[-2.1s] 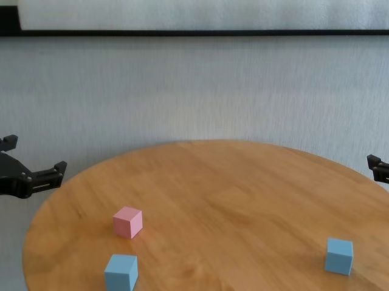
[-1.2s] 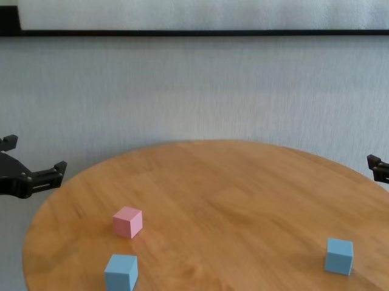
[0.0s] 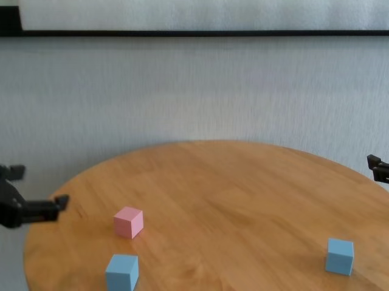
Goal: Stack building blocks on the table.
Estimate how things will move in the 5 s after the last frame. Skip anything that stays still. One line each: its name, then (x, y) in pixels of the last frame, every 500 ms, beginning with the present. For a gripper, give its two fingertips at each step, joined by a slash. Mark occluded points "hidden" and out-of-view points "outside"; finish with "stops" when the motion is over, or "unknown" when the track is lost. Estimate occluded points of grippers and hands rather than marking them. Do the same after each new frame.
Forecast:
robot's left gripper: (40, 173)/(78, 199) (82, 215)/(111, 243) (91, 234)/(120, 261) (74, 233)/(110, 253) (68, 235)/(109, 248) (80, 244)/(123, 259) (93, 247)/(136, 265) (97, 247)/(139, 266) (96, 246)/(140, 263) (98, 247)/(142, 263) (96, 250)/(140, 265)

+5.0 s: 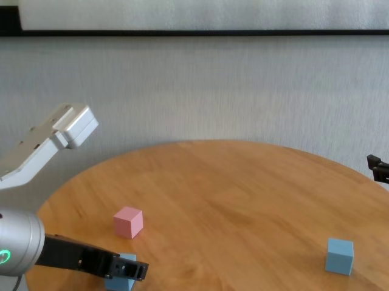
blue cube: (120, 272) (120, 272) (120, 272) (120, 271) (118, 269) (121, 267) (134, 256) (162, 250) (190, 243) (213, 239) (217, 244)
robot's left gripper: (96, 250)/(140, 265) (98, 255)/(142, 271) (99, 257)/(141, 273) (103, 257)/(136, 270) (108, 258)/(130, 267) (115, 255)/(132, 263) (135, 243)/(150, 254) (168, 237)/(181, 249) (199, 228)/(211, 239) (213, 228)/(226, 238) (217, 234)/(230, 245)

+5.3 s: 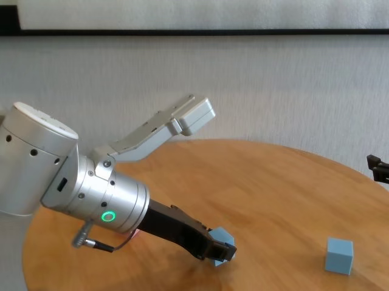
blue cube: (220, 246) (223, 251) (224, 254) stops
robot's left gripper: (218, 235)/(231, 246) (221, 242)/(233, 254) (221, 248)/(234, 261) (219, 237)/(239, 257) (217, 203)/(248, 226) (188, 148)/(227, 162) (142, 116)/(182, 127) (110, 113)/(151, 123) (104, 113)/(145, 124) (106, 114)/(147, 124) (107, 115)/(148, 125)
robot's right gripper: (366, 159)/outside (366, 159)/outside (366, 159)/outside (366, 159)/outside (366, 159)/outside (366, 159)/outside (366, 159)/outside (366, 159)/outside (361, 163)/outside (345, 191)/(385, 168) (338, 219)/(371, 189)

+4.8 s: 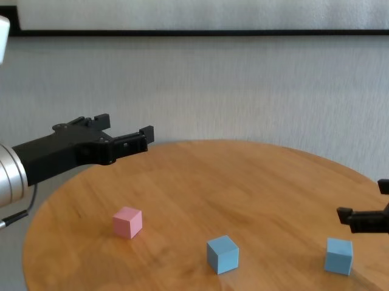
blue cube: (339, 256) (339, 256) (339, 256) (339, 256) (339, 256) (339, 256) (339, 256) (339, 256) (339, 256) (343, 258) (348, 260)
robot's right gripper: (338, 211)/(374, 185) (339, 228)/(368, 194) (342, 243)/(367, 208) (335, 253)/(360, 219) (322, 262)/(346, 227) (313, 266)/(336, 233) (312, 264)/(335, 232) (312, 262)/(335, 231) (314, 258)/(332, 235) (319, 253)/(329, 240) (320, 252)/(328, 241)

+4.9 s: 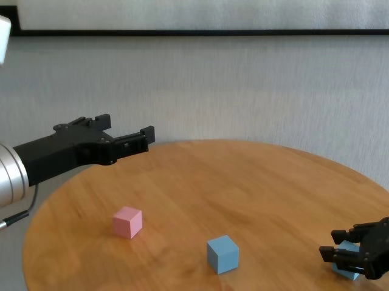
blue cube: (348, 260) (348, 258) (347, 254) (323, 240) (277, 229) (234, 227) (221, 227) (219, 229) (221, 231) (221, 233) (221, 235)
robot's right gripper: (320, 252)/(328, 241) (319, 251)/(328, 240) (316, 244)/(324, 233) (291, 232)/(300, 219) (245, 224)/(254, 210) (206, 223)/(215, 209) (190, 222)/(200, 209) (189, 224)/(200, 211) (192, 226)/(203, 214) (192, 228)/(203, 216) (191, 229)/(202, 217)

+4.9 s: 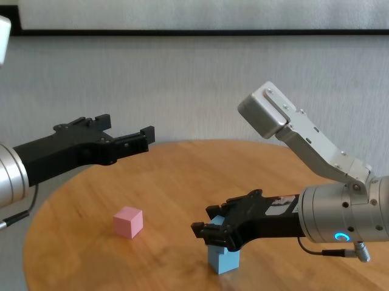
robot's right gripper: (192, 229)/(202, 217) (190, 230)/(203, 217) (185, 234)/(206, 212) (184, 225)/(213, 192) (209, 185)/(241, 152) (240, 149)/(277, 118) (257, 132)/(298, 104) (265, 123)/(308, 99) (272, 129)/(317, 107) (274, 134)/(319, 111) (274, 134)/(318, 110)

